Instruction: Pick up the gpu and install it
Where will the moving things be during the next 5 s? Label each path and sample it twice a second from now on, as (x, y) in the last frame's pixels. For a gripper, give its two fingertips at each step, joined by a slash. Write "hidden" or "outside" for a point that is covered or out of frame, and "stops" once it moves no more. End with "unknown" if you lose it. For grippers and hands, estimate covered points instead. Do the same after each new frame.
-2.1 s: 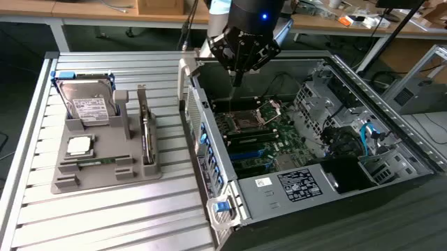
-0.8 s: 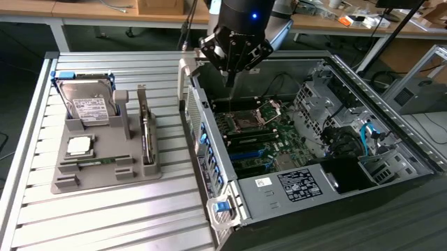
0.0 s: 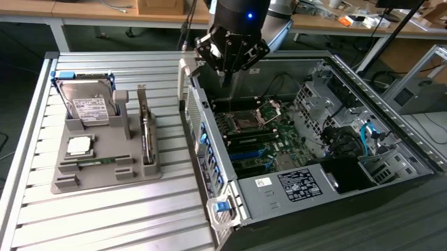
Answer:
black two-finger gripper: (224, 86)/(228, 87) (221, 86)/(225, 87) (218, 86)/(222, 87) (216, 87)/(219, 87) (213, 87)/(217, 88) (211, 87)/(214, 88) (208, 87)/(212, 88) (207, 87)/(210, 88) (204, 87)/(208, 88) (202, 88)/(205, 88) (200, 88)/(203, 88)

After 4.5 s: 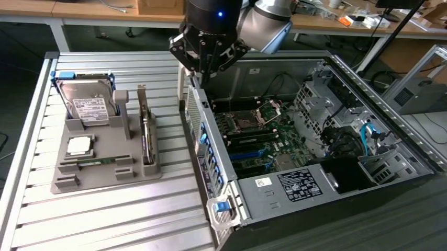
black two-finger gripper: (202, 88)/(205, 88) (200, 88)/(203, 88) (198, 88)/(201, 89) (196, 88)/(200, 89) (194, 88)/(198, 89) (191, 89)/(195, 89) (187, 89)/(191, 89) (184, 89)/(188, 89) (180, 89)/(184, 89) (177, 90)/(181, 90) (174, 90)/(178, 90)

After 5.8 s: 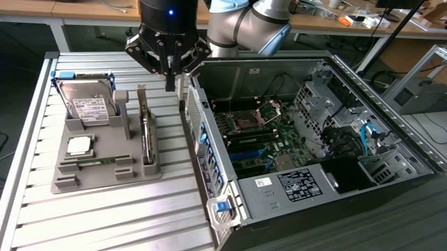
black two-finger gripper: (168, 91)/(172, 91) (165, 91)/(169, 91) (162, 91)/(166, 91) (158, 91)/(163, 91) (156, 91)/(161, 91) (156, 91)/(161, 91) (153, 91)/(163, 91) (150, 91)/(167, 91) (146, 91)/(170, 91) stops

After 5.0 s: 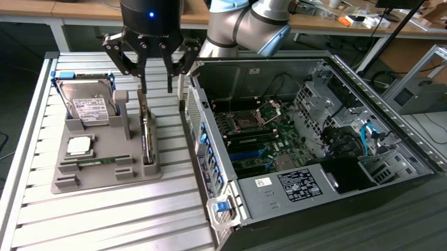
black two-finger gripper: (145, 93)/(170, 92) (145, 96)/(169, 95) (145, 97)/(169, 97) (145, 99)/(169, 98) (144, 101)/(169, 100) (144, 102)/(168, 102) (143, 104)/(168, 103) (143, 106)/(167, 104) (143, 107)/(167, 106) stops

